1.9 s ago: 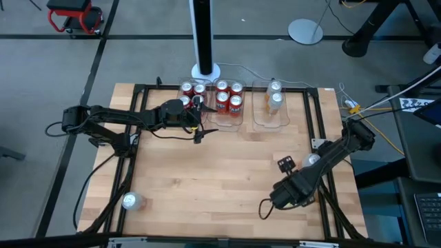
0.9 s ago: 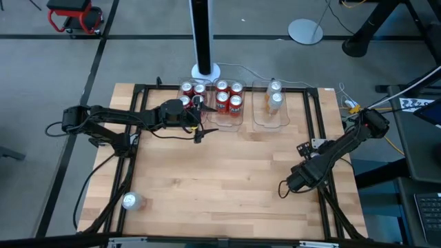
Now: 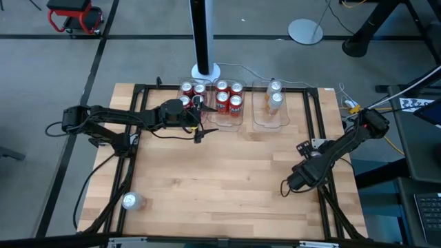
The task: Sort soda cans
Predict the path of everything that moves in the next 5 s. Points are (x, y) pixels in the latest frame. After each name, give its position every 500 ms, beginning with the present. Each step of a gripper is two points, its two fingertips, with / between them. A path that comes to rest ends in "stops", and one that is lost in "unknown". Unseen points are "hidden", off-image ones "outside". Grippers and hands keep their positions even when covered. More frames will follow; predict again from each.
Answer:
silver and orange can: (309, 162) (295, 153) (280, 145) (267, 132) (263, 102) (264, 90) (261, 91) stops
robot's left gripper: (218, 112)/(219, 128) (218, 112)/(219, 128) (218, 112)/(219, 128) (218, 112)/(219, 128) (218, 112)/(219, 128) (218, 112)/(219, 128) (218, 112)/(219, 128) (218, 112)/(219, 128) (218, 112)/(219, 128) (218, 114)/(218, 130) (219, 126)/(218, 143)
robot's right gripper: (318, 167)/(308, 154) (317, 168)/(310, 156) (297, 163)/(291, 152) (276, 134)/(270, 124) (268, 103)/(258, 96) (270, 87)/(259, 83) (266, 89)/(255, 85) (266, 91)/(252, 85) (268, 91)/(254, 87) (259, 121)/(248, 111) (252, 162)/(243, 154)

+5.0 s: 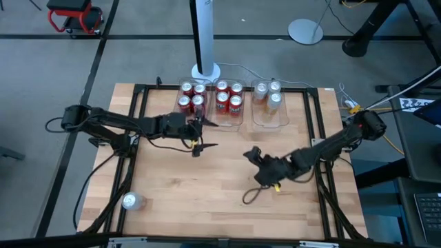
robot's left gripper: (219, 126)/(218, 143) (199, 142)/(201, 158) (156, 167)/(166, 178) (133, 180)/(146, 189) (123, 190)/(137, 200) (127, 196)/(140, 207) (126, 194)/(138, 205) (123, 191)/(135, 203) (127, 195)/(138, 206) (146, 188)/(154, 199) (186, 153)/(191, 165)
robot's right gripper: (252, 162)/(243, 154) (253, 165)/(248, 158) (254, 161)/(250, 154) (253, 164)/(249, 157) (253, 166)/(249, 158) (253, 166)/(249, 158) (252, 166)/(249, 158) (252, 166)/(249, 158) (252, 167)/(248, 159) (252, 171)/(248, 162) (253, 175)/(248, 166)

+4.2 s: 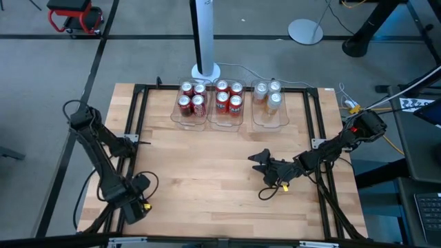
silver and orange can: hidden hidden hidden (239, 120) (251, 101) (254, 97) (253, 99) (252, 100) (252, 102) stops
clear plastic bin: (270, 106) (270, 106) (270, 106) (270, 106) (270, 106) (270, 106) (268, 106) (264, 106) stops
robot's left gripper: (131, 194)/(140, 204) (163, 177)/(170, 189) (200, 138)/(205, 150) (232, 112)/(237, 125) (252, 89)/(257, 102) (249, 88)/(253, 99) (251, 95)/(254, 106) (250, 93)/(254, 105) (251, 90)/(255, 102) (249, 92)/(252, 105) (229, 113)/(231, 122)
robot's right gripper: (252, 167)/(248, 159) (253, 174)/(248, 166) (253, 176)/(248, 166) (255, 178)/(251, 169) (255, 175)/(251, 165) (255, 174)/(251, 164) (254, 175)/(251, 165) (254, 175)/(251, 165) (255, 173)/(251, 164) (255, 173)/(251, 164) (253, 178)/(250, 168)

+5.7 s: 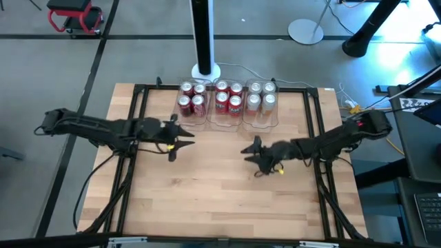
robot's left gripper: (196, 136)/(196, 141) (187, 138)/(187, 139) (180, 137)/(180, 137) (175, 136)/(175, 137) stops
robot's right gripper: (244, 160)/(241, 153) (260, 140)/(260, 139) (273, 136)/(273, 136) (277, 138)/(277, 138) stops

